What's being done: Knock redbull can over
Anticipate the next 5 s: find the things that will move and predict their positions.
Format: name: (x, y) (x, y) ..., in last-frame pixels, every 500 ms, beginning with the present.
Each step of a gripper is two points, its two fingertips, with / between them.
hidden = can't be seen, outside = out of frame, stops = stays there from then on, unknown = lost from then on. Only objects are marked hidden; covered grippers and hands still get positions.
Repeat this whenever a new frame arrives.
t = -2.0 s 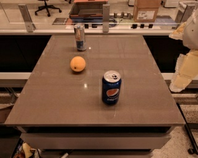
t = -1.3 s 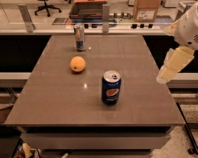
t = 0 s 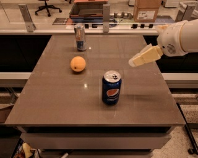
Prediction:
robot gripper: (131, 63)/(157, 28) (127, 59)/(152, 25) (117, 56)/(143, 24) (104, 52)/(131, 23) (93, 49)/(120, 23) (85, 44)/(112, 22) (82, 40)/(106, 21) (76, 39)/(99, 21) (73, 39)/(94, 22) (72, 40)/(93, 24) (70, 40)/(88, 25)

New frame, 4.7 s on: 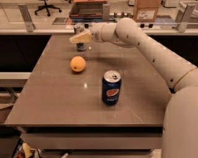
slim silver and blue Red Bull can: (80, 37) (80, 37) (79, 38) (78, 38) (77, 39) (79, 38) (83, 35) (87, 35) (93, 38) (92, 42) (91, 46)
robot gripper: (71, 40)/(92, 24) (70, 39)/(86, 26) (71, 35)/(77, 30) (71, 35)/(76, 31) (71, 35)/(75, 31) (72, 34)/(76, 30) (75, 31)/(80, 27) (79, 32)/(84, 28) (83, 35)/(88, 30) (82, 41)/(87, 35) (82, 46)/(86, 41)

